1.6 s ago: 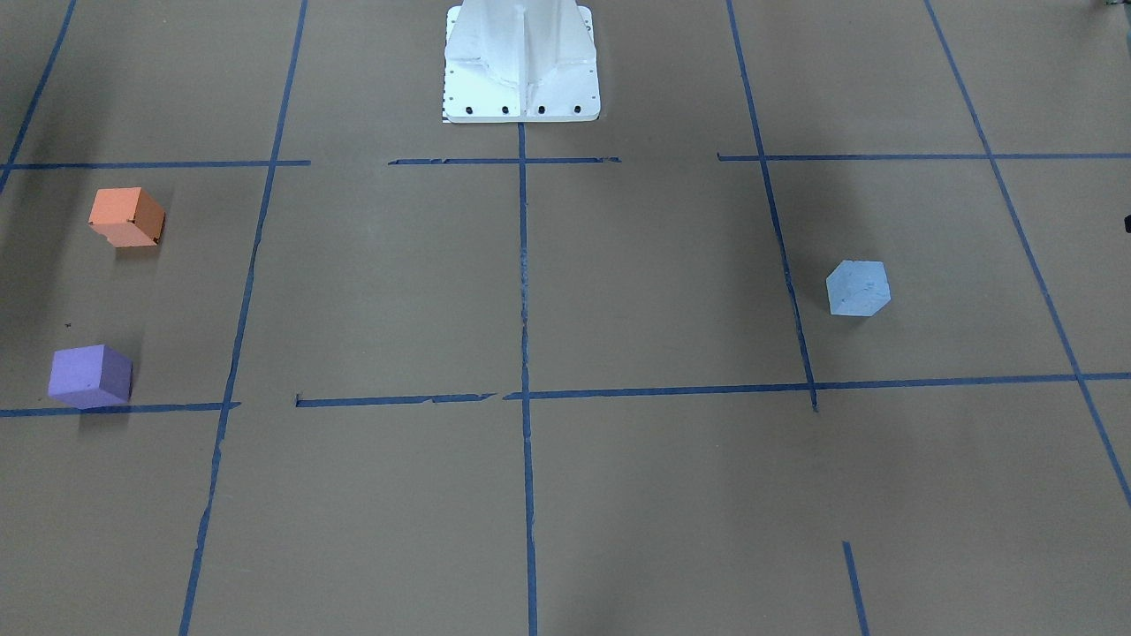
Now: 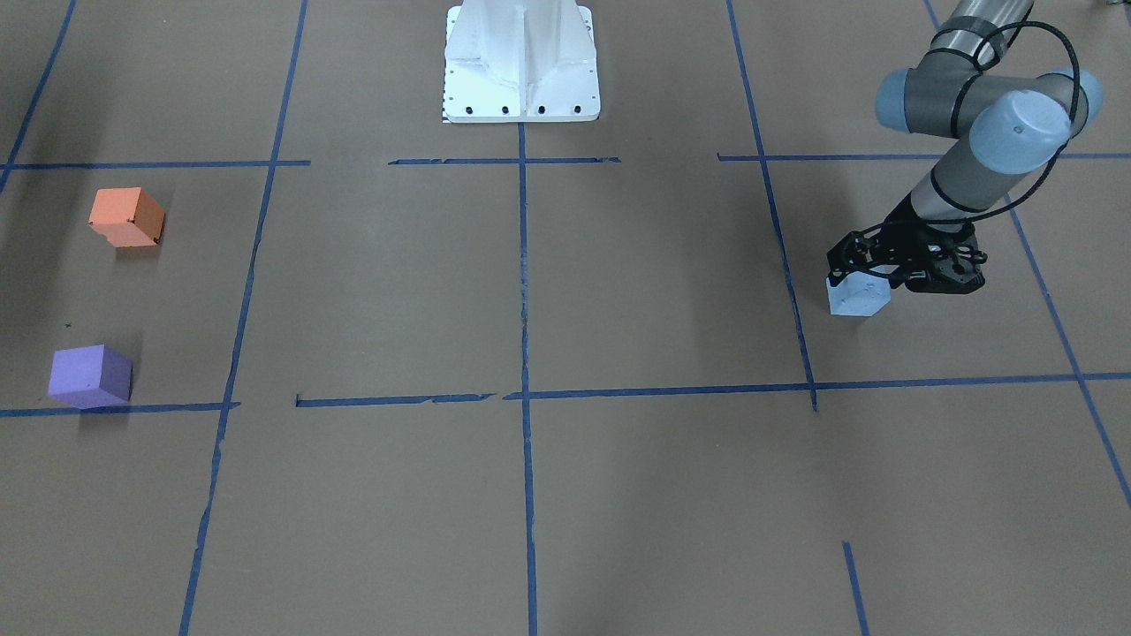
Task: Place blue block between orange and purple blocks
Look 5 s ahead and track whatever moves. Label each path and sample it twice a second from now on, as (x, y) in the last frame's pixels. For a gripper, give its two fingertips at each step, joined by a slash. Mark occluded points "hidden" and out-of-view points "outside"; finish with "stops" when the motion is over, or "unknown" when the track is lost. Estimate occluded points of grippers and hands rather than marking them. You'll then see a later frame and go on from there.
light blue block: (859, 288) (859, 288) (791, 293) (707, 295) (597, 285) (539, 279) stops
right gripper: (836, 277)/(878, 288) (828, 282)/(881, 288) (762, 288)/(817, 293) (681, 292)/(735, 295) (571, 285)/(624, 286) (512, 280)/(568, 280) (553, 283)/(614, 284) (679, 294)/(738, 297) (758, 300)/(816, 306) outside outside

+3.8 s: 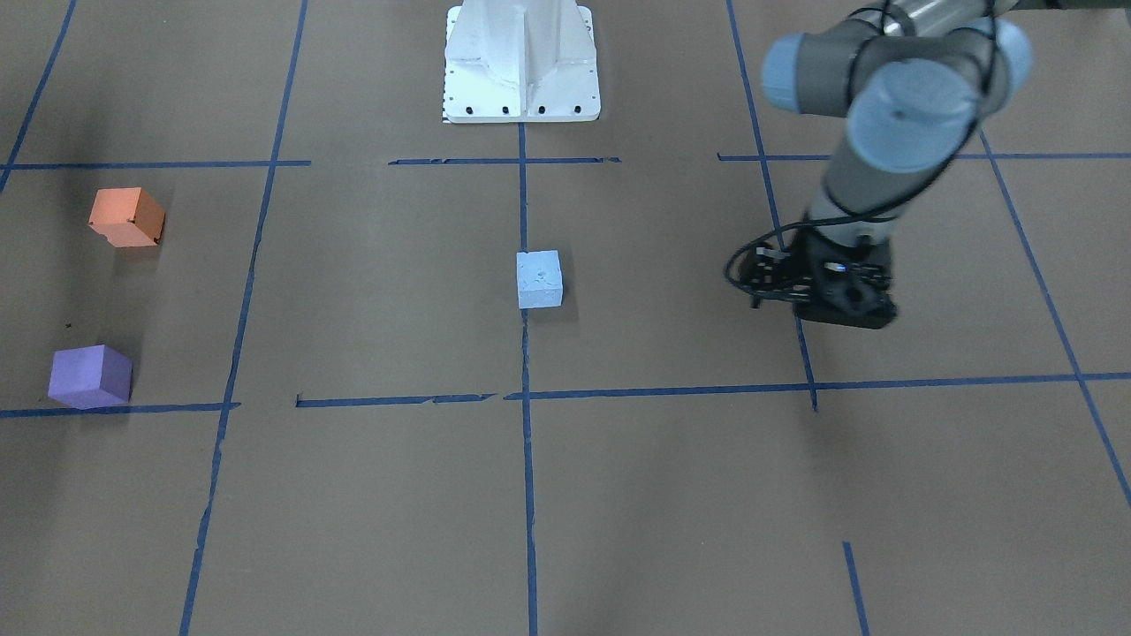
light blue block: (539, 279) (539, 279) (539, 279) (539, 279) (539, 279) (539, 279) (487, 293) (405, 315) (238, 293) (107, 275) (109, 279)
left gripper: outside outside (396, 226)/(468, 224) (424, 239)/(491, 238) (461, 257)/(523, 256) (499, 274)/(554, 274) (461, 293)/(514, 292) (378, 313)/(431, 310) (207, 288)/(265, 288) (72, 268)/(134, 269) (70, 272)/(134, 272)

